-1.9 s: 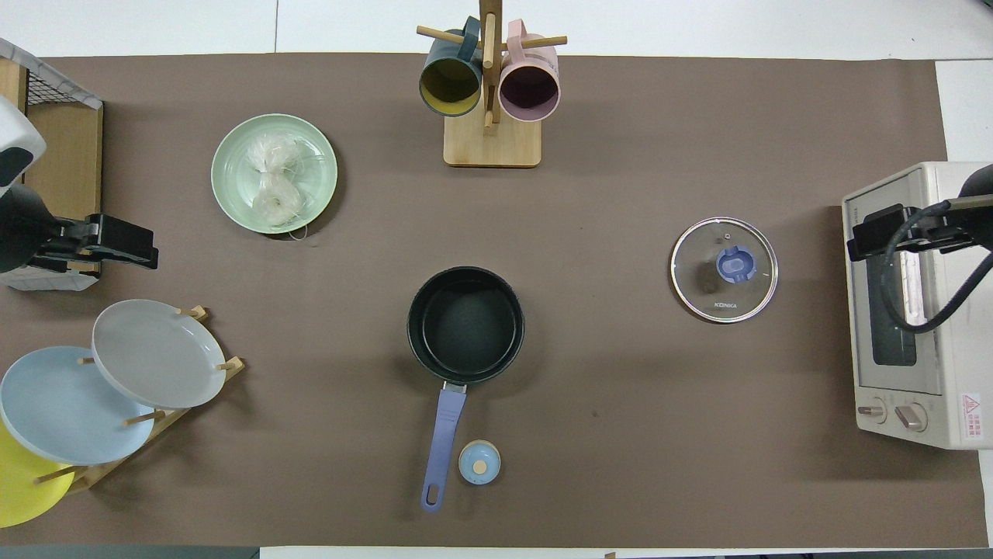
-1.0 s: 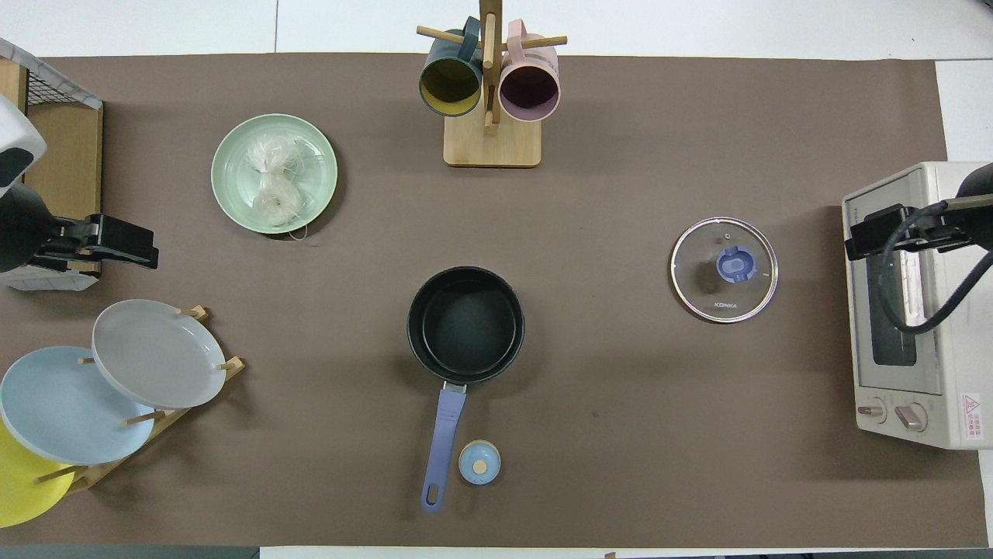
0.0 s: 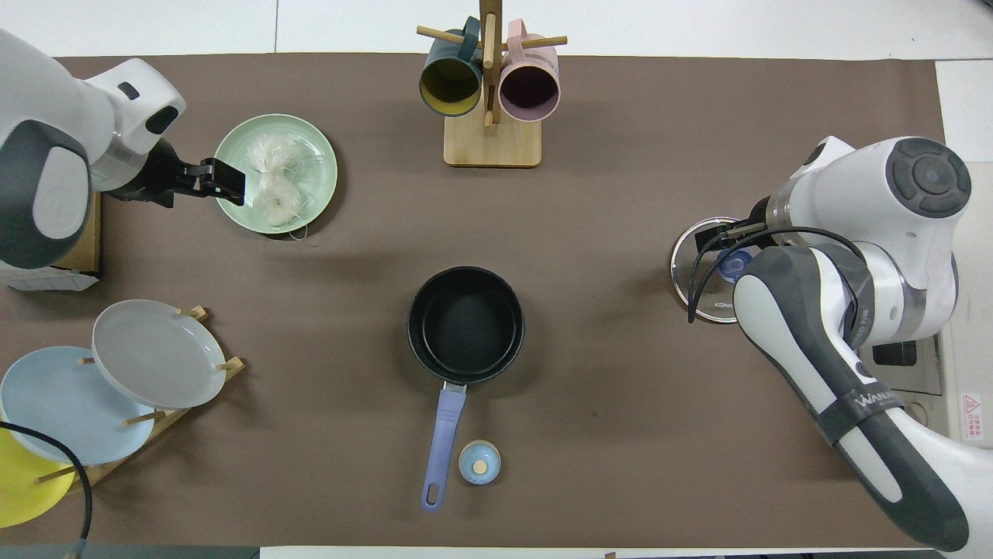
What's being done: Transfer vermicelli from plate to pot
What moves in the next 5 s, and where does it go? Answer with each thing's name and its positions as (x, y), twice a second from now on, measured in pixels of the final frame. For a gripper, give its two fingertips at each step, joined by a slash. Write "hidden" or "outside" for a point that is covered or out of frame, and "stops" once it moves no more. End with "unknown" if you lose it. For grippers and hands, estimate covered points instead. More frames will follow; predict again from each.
white vermicelli bundle: (276, 177) (276, 177) (276, 177) (276, 177) (264, 170) (248, 187) (427, 309) (475, 342) (472, 334) stops
glass lid with blue knob: (723, 270) (723, 270) (723, 270) (723, 270) (723, 270) (723, 270) (723, 270) (723, 270) (725, 272) (714, 256) (632, 258)
robot's left gripper: (235, 194)/(169, 196) (289, 182)/(233, 183) (298, 186)/(246, 185) (291, 190)/(259, 188) (267, 177)/(255, 176) (253, 195)/(239, 197) (437, 315)/(422, 317) (478, 349)/(466, 350) (476, 339)/(464, 340) (449, 305)/(391, 311) (246, 253)/(175, 258)
robot's right gripper: (764, 232)/(706, 243) (754, 246)/(703, 259) (750, 247)/(703, 260) (750, 248)/(704, 261) (750, 248)/(705, 262) (751, 250)/(705, 265) (758, 252)/(714, 267) (756, 254)/(715, 269) (751, 257)/(716, 270) (743, 239)/(706, 255) (661, 236)/(616, 248)

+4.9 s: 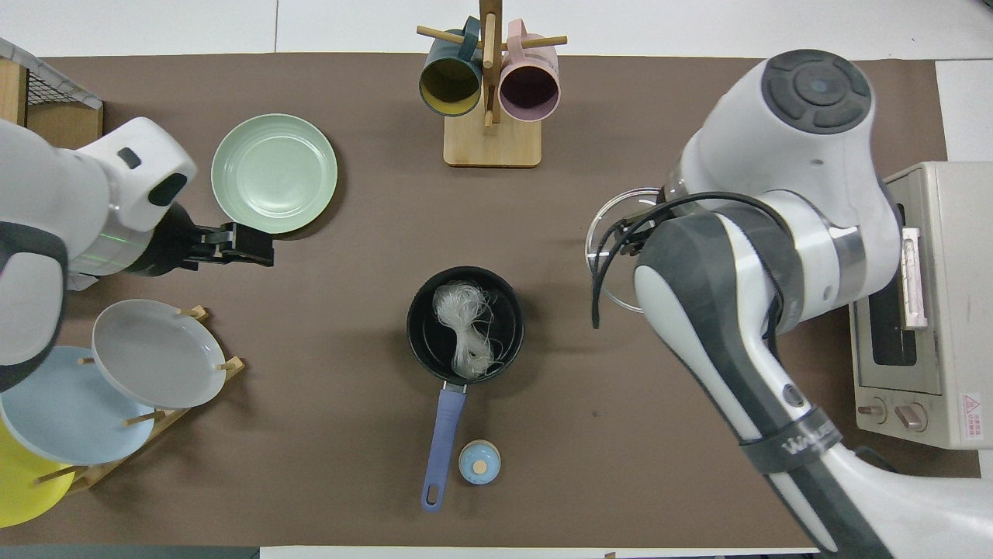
glass lid with blue knob: (649, 252) (527, 296) hidden (464, 325) stops
robot's left gripper: (265, 253)/(195, 258) (197, 261)/(119, 264) (173, 270)/(90, 273) (172, 272)/(88, 275) (174, 267)/(90, 270) (172, 265)/(89, 268) (166, 263)/(82, 267) (161, 262)/(77, 267) stops
robot's right gripper: (679, 234)/(635, 247) (538, 285)/(491, 280) (497, 316)/(452, 311) (487, 323)/(443, 320) (490, 323)/(447, 319) (489, 323)/(446, 319) (499, 318)/(445, 314) (591, 249)/(520, 247) (837, 238)/(745, 236) (912, 251)/(821, 252) (938, 238)/(849, 245)

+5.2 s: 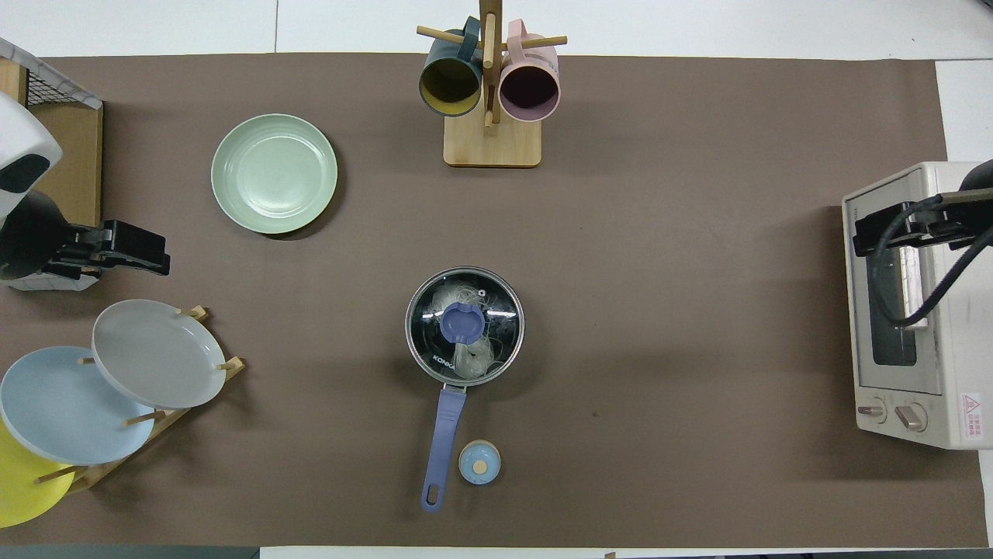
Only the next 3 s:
robot's right gripper: (951, 238)/(861, 245) (949, 239)/(861, 246) (934, 240)/(847, 247) (930, 245)/(844, 252) (929, 249)/(844, 256) stops

